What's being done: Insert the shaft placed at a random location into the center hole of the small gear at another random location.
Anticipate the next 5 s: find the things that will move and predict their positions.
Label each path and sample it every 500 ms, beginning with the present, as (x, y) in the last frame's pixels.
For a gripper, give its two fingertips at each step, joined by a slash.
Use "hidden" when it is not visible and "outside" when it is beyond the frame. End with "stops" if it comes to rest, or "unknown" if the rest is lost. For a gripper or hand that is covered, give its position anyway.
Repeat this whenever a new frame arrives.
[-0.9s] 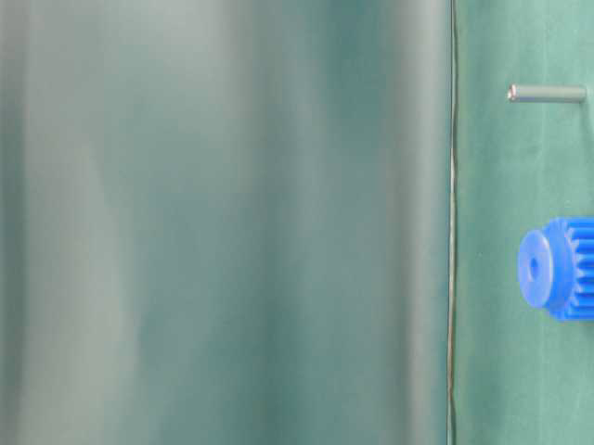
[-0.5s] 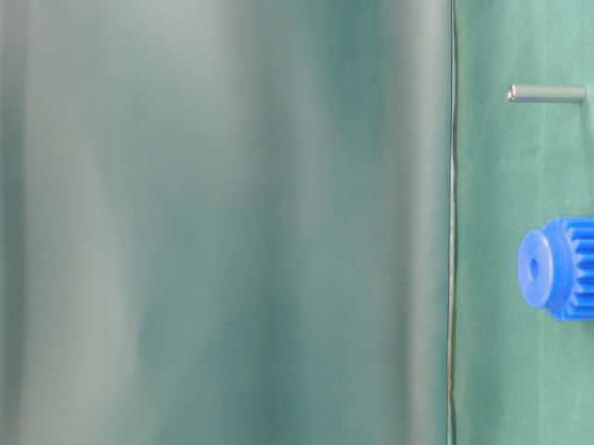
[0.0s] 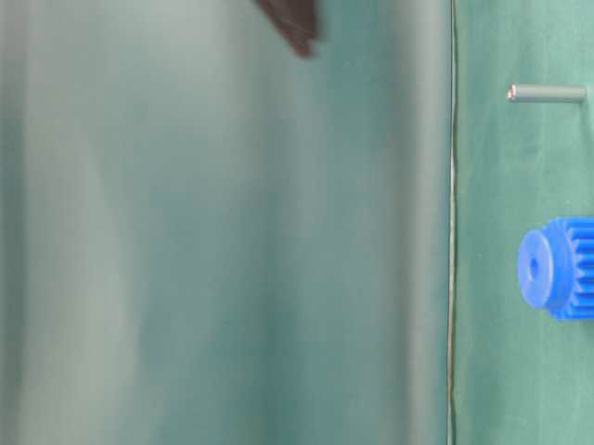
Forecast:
silver metal shaft: (548, 94) (548, 94) (547, 95) (546, 96) (535, 98) (477, 106) (432, 126) (444, 221) (447, 263) (486, 265) (497, 270)
black robot gripper: (305, 54)/(317, 37) (469, 99)/(444, 95) (488, 103)/(470, 100) (507, 107)/(495, 104) (511, 112)/(504, 109) (454, 119)/(448, 116) (407, 138)/(402, 135) (418, 235)/(413, 230) (420, 277)/(416, 271) (459, 280)/(453, 274) (472, 291)/(465, 283)

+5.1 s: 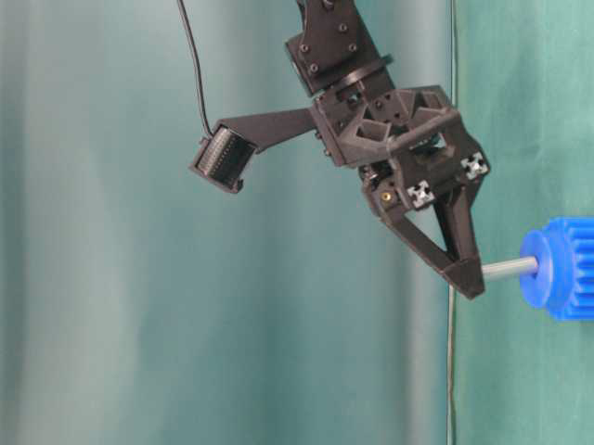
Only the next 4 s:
silver metal shaft: (499, 271) (448, 270) (446, 270) (495, 272) (534, 270) (551, 268) (558, 268) stops
black robot gripper: (474, 293)/(468, 286) (421, 290)/(416, 283) (420, 290)/(416, 283) (468, 293)/(462, 286) (507, 289)/(500, 282) (523, 284)/(516, 277) (528, 282)/(519, 275) (509, 286)/(492, 274) (475, 294)/(448, 273)

